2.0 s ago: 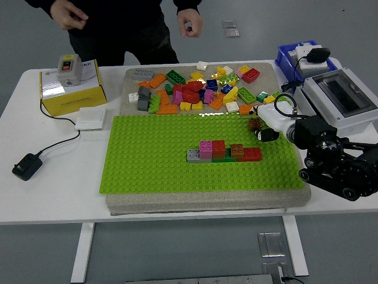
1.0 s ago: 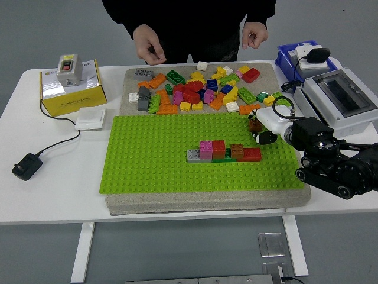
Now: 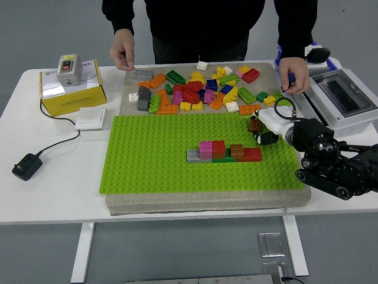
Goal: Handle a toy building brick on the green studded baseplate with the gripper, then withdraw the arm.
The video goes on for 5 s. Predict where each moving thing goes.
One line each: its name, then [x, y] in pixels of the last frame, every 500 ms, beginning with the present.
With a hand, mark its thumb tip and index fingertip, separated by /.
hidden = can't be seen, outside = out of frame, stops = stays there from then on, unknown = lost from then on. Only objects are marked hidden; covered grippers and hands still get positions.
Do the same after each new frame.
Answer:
brown square toy brick: [255, 126] [255, 127] [256, 128] [256, 127] [256, 127] [256, 127] [255, 125] [252, 122] [242, 126] [231, 138] [233, 143]
white and black robot hand: [254, 133]/[252, 119] [254, 133]/[252, 120] [254, 133]/[253, 120] [253, 132]/[253, 119] [253, 132]/[253, 119] [253, 132]/[253, 119] [252, 130]/[252, 117] [249, 127]/[249, 113] [240, 133]/[236, 116] [230, 145]/[224, 128] [231, 149]/[227, 134]
human hand on the left: [131, 65]/[133, 69] [139, 89]/[141, 93] [146, 121]/[136, 142] stops
human hand on the right: [285, 89]/[286, 92] [292, 88]/[292, 91] [288, 101]/[292, 106] [279, 110]/[286, 127] [276, 112]/[282, 139] [276, 112]/[281, 140] [276, 112]/[281, 140] [274, 112]/[281, 139] [273, 113]/[281, 138] [271, 113]/[282, 134] [270, 113]/[282, 133]

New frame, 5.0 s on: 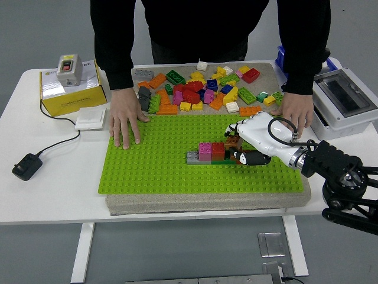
brown square toy brick: [233, 143] [233, 144] [234, 145] [234, 148] [234, 149] [234, 149] [234, 150] [234, 150] stops
white and black robot hand: [231, 149]/[227, 134] [230, 150]/[226, 135] [232, 151]/[227, 137] [232, 154]/[227, 140] [232, 155]/[228, 141] [232, 155]/[228, 141] [232, 156]/[227, 142] [232, 157]/[228, 143] [233, 157]/[229, 143] [234, 157]/[229, 143] [236, 157]/[230, 143]

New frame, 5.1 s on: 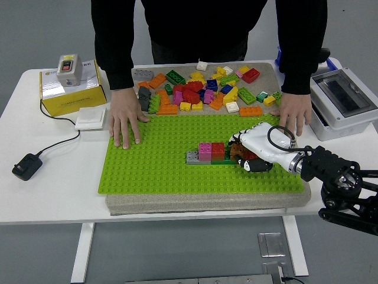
white and black robot hand: [236, 157]/[230, 143] [235, 155]/[228, 141] [235, 155]/[227, 141] [236, 154]/[227, 139] [236, 155]/[226, 138] [236, 154]/[225, 135] [234, 150]/[224, 130] [239, 142]/[229, 121] [246, 148]/[235, 134] [249, 144]/[237, 140] [247, 147]/[236, 142]
human hand on the right: [270, 113]/[281, 132] [270, 113]/[281, 131] [270, 113]/[281, 131] [270, 113]/[281, 131] [270, 113]/[281, 131] [270, 113]/[281, 131] [270, 113]/[281, 131] [270, 113]/[279, 130] [270, 113]/[276, 128] stops

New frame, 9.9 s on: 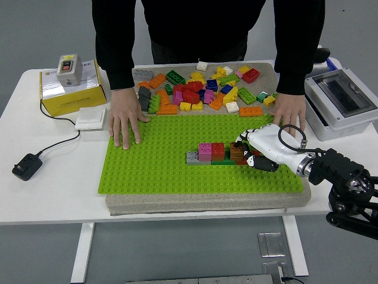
white and black robot hand: [245, 145]/[236, 145] [245, 146]/[237, 146] [246, 144]/[237, 145] [249, 133]/[239, 134] [260, 101]/[245, 100] [315, 91]/[306, 57] [341, 81]/[337, 67] [335, 86]/[330, 74] [326, 91]/[324, 76] [321, 89]/[320, 74] [323, 84]/[325, 69]
human hand on the right: [270, 113]/[275, 128] [270, 113]/[275, 128] [270, 113]/[275, 128] [270, 114]/[275, 128] [242, 41]/[257, 35] outside outside outside outside outside outside

